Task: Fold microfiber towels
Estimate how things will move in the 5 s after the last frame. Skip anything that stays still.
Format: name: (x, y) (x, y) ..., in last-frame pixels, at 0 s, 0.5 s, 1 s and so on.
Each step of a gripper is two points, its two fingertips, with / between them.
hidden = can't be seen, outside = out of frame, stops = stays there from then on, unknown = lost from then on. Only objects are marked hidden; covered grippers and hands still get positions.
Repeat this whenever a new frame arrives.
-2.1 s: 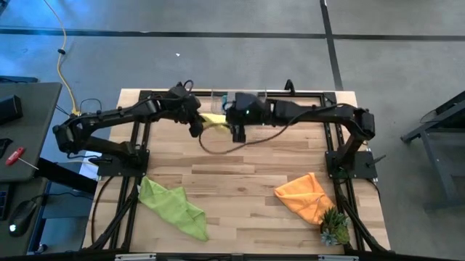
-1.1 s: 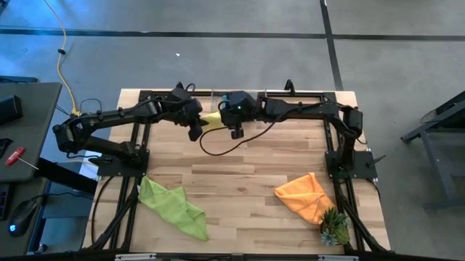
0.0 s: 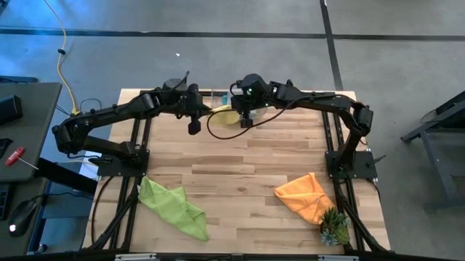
yellow microfiber towel: (226, 115) (232, 106) (237, 102) (235, 104) (240, 101) (242, 101) (242, 102) (241, 102) stops
robot's left gripper: (213, 111)/(213, 112) (218, 97)/(218, 97) (226, 92)/(226, 92) (224, 93)/(224, 93) (220, 84)/(223, 88) (218, 84)/(220, 86) (213, 101)/(213, 101) (214, 102)/(214, 102) (225, 101)/(225, 101) (237, 92)/(237, 92) (235, 91)/(235, 91)
robot's right gripper: (229, 109)/(229, 109) (237, 98)/(237, 98) (241, 98)/(241, 98) (240, 101)/(240, 101) (247, 96)/(248, 95) (248, 92)/(253, 85) (238, 100)/(239, 99) (236, 95)/(236, 95) (243, 107)/(243, 107) (242, 110)/(242, 110) (241, 113)/(241, 113)

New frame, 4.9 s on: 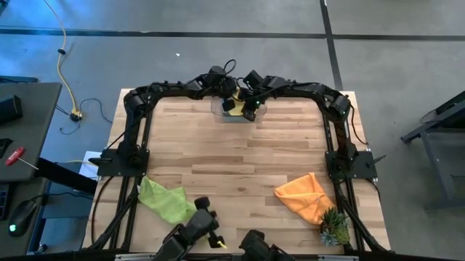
robot's left gripper: (236, 92)/(236, 92) (232, 88)/(232, 88) (236, 94)/(236, 94) (233, 94)/(233, 94) (234, 90)/(234, 90) (230, 94)/(230, 94) (228, 94)/(228, 94) (227, 100)/(227, 100) (221, 138)/(221, 138) (221, 163)/(221, 165) (220, 173)/(220, 175)
robot's right gripper: (241, 113)/(241, 113) (241, 109)/(241, 109) (240, 108)/(240, 108) (242, 111)/(242, 111) (244, 92)/(244, 92) (245, 99)/(245, 99) (246, 99)/(246, 99) (238, 101)/(238, 101) (254, 145)/(254, 145) (290, 197)/(291, 189) (295, 203)/(296, 198)

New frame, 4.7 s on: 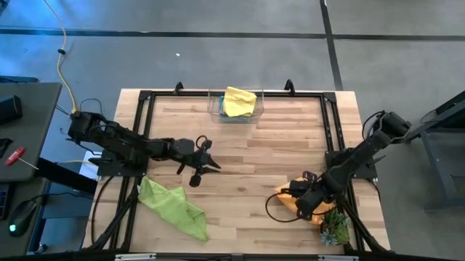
orange microfiber towel: (306, 199) (295, 196) (271, 181) (248, 167) (245, 166) (246, 166) (246, 167) (251, 163) (248, 162) (246, 162) (243, 161)
robot's left gripper: (221, 169)/(220, 171) (217, 175)/(217, 175) (213, 173)/(213, 173) (221, 175)/(220, 178) (240, 164)/(240, 172) (247, 161)/(246, 166) (246, 156)/(246, 156) (244, 139)/(244, 139) (242, 135)/(242, 135) (241, 133)/(241, 133) (238, 130)/(238, 130)
robot's right gripper: (296, 203)/(297, 195) (289, 205)/(289, 204) (258, 172)/(258, 172) (249, 158)/(253, 152) (259, 174)/(262, 167) (260, 180)/(262, 173) (267, 176)/(269, 168) (257, 181)/(261, 170) (253, 188)/(257, 176) (243, 187)/(248, 178) (245, 178)/(246, 178)

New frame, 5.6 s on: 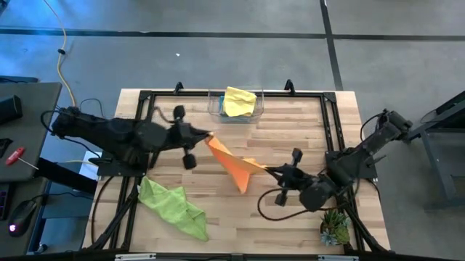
orange microfiber towel: (236, 164) (234, 166) (231, 167) (229, 169) (228, 172) (228, 177) stops
robot's left gripper: (212, 132)/(212, 132) (191, 151)/(191, 151) (183, 156)/(184, 156) (195, 137)/(195, 137) (199, 140)/(199, 140) (195, 168)/(195, 168) (192, 180)/(192, 180) (200, 154)/(200, 154) (200, 130)/(200, 130) (199, 158)/(199, 158) (196, 182)/(196, 183)
robot's right gripper: (265, 169)/(265, 169) (277, 168)/(277, 168) (285, 161)/(285, 161) (275, 142)/(275, 142) (265, 145)/(265, 145) (264, 177)/(264, 177) (262, 190)/(262, 190) (269, 150)/(269, 150) (267, 131)/(267, 131) (264, 164)/(264, 164) (267, 185)/(267, 185)

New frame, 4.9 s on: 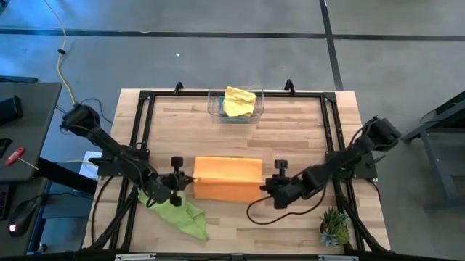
orange microfiber towel: (228, 179) (228, 179) (228, 179) (229, 178) (235, 174) (237, 172) (238, 172) (245, 172) stops
robot's left gripper: (196, 179)/(196, 179) (196, 184)/(195, 191) (200, 169)/(200, 170) (202, 160)/(202, 160) (206, 169)/(206, 169) (204, 177)/(204, 178) (206, 175)/(206, 175) (210, 185)/(210, 185) (214, 194)/(214, 194) (217, 182)/(217, 182) (219, 200)/(219, 200)
robot's right gripper: (267, 183)/(267, 183) (266, 194)/(266, 186) (252, 184)/(252, 183) (251, 166)/(252, 166) (254, 145)/(254, 145) (251, 169)/(251, 169) (260, 174)/(260, 174) (276, 167)/(276, 167) (262, 172)/(262, 172) (247, 196)/(247, 196) (265, 196)/(265, 196)

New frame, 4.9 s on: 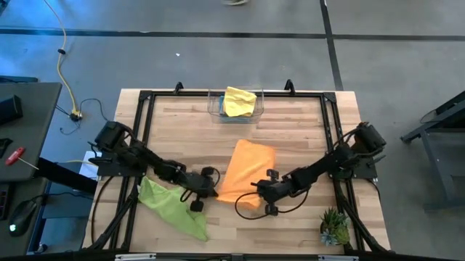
robot's left gripper: (217, 196)/(217, 196) (226, 206)/(226, 206) (230, 206)/(227, 211) (233, 203)/(230, 207) (235, 203)/(235, 203) (239, 200)/(239, 200) (239, 200)/(239, 200) (238, 200)/(238, 200) (235, 197)/(235, 197) (228, 197)/(228, 197) (233, 169)/(233, 169)
robot's right gripper: (261, 196)/(261, 196) (271, 193)/(271, 192) (272, 204)/(273, 195) (272, 205)/(272, 196) (271, 209)/(271, 200) (267, 219)/(268, 206) (268, 208)/(268, 203) (270, 205)/(270, 203) (275, 202)/(275, 202) (270, 203)/(270, 203) (268, 173)/(268, 173)

